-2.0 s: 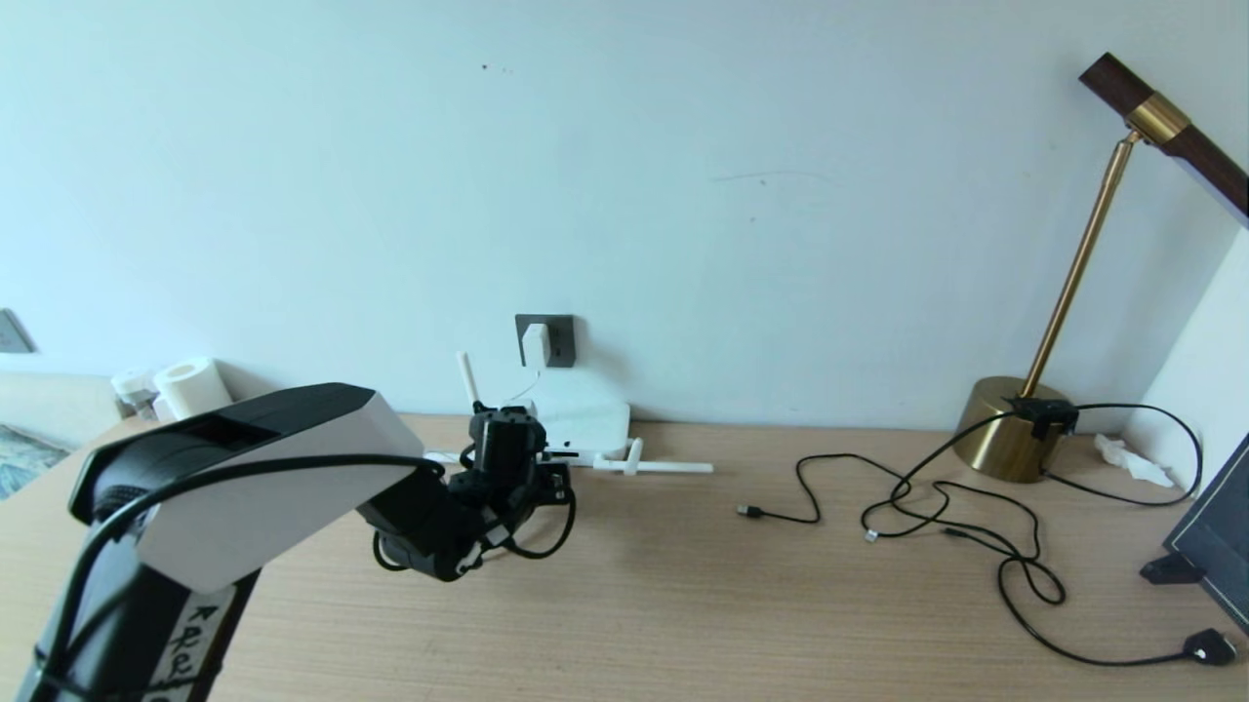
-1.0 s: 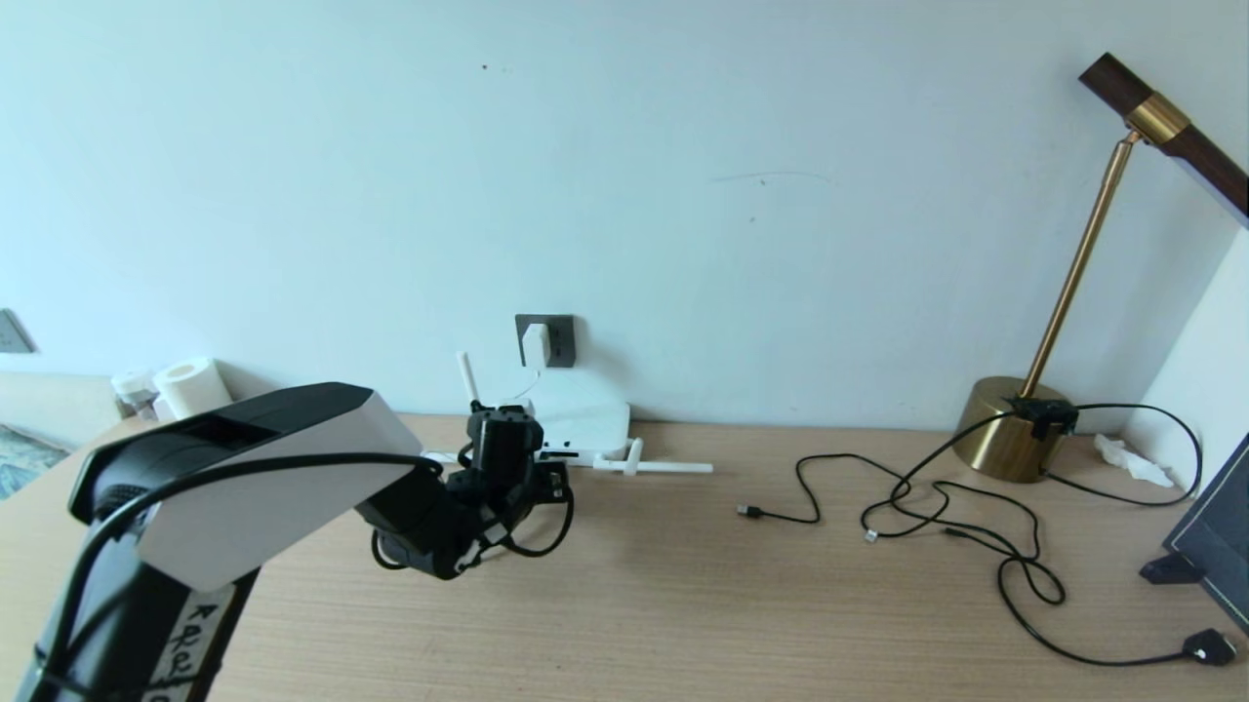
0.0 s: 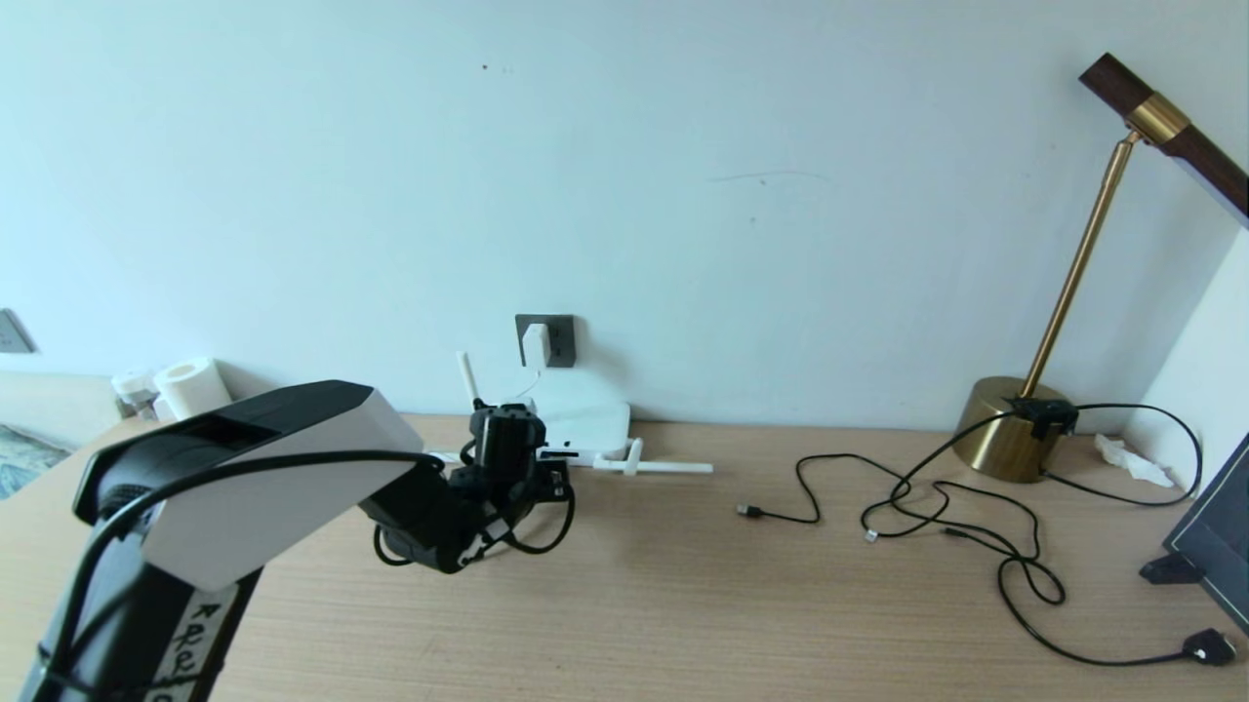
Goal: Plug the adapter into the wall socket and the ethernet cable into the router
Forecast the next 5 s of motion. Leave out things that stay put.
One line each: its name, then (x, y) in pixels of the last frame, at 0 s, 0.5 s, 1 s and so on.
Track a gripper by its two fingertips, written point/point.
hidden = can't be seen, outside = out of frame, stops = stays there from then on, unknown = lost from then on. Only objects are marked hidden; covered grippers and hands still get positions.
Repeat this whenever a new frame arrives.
robot's left gripper: (530, 465)/(534, 465) (530, 464)/(535, 464) (531, 460)/(536, 460) (531, 456)/(536, 456) (530, 457)/(535, 457) (528, 461)/(533, 461) (527, 461)/(532, 461) (522, 460)/(537, 460) (505, 465)/(553, 465) (494, 476)/(557, 476) (483, 484)/(546, 488)

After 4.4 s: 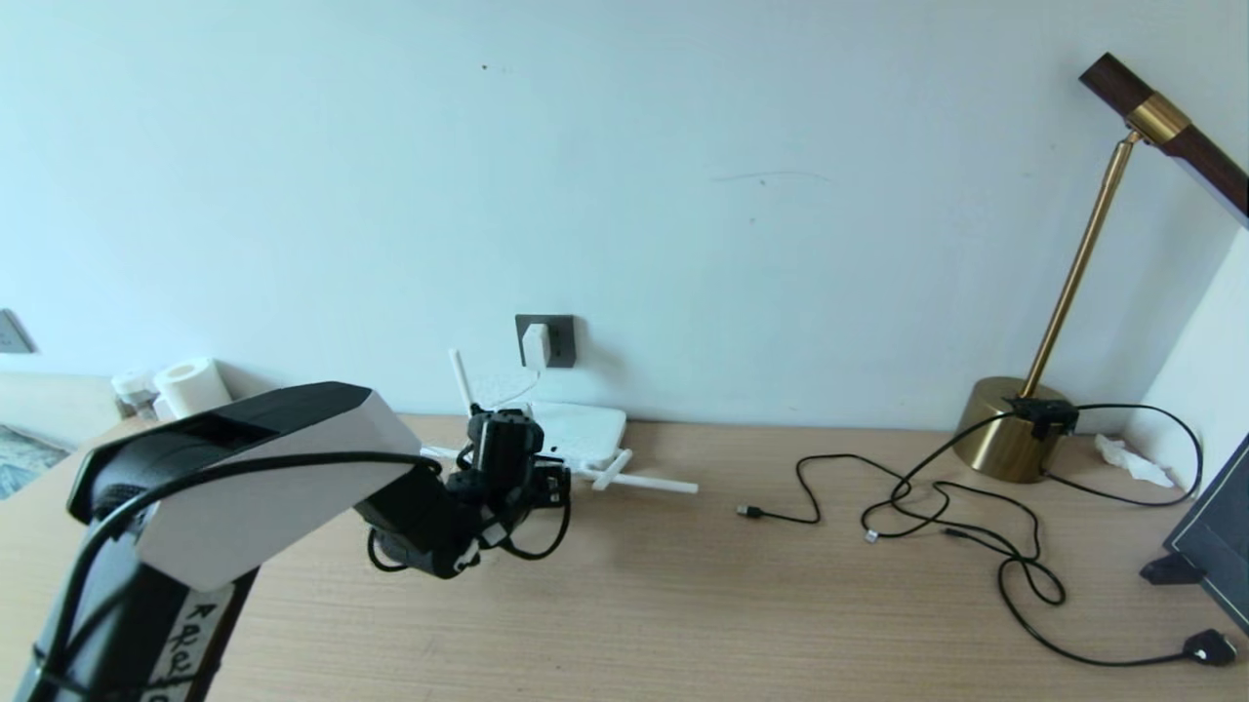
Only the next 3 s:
robot's left gripper: (497, 472)/(558, 472) (484, 493)/(557, 496) (464, 425)/(471, 426) (142, 432)/(148, 431) outside outside outside

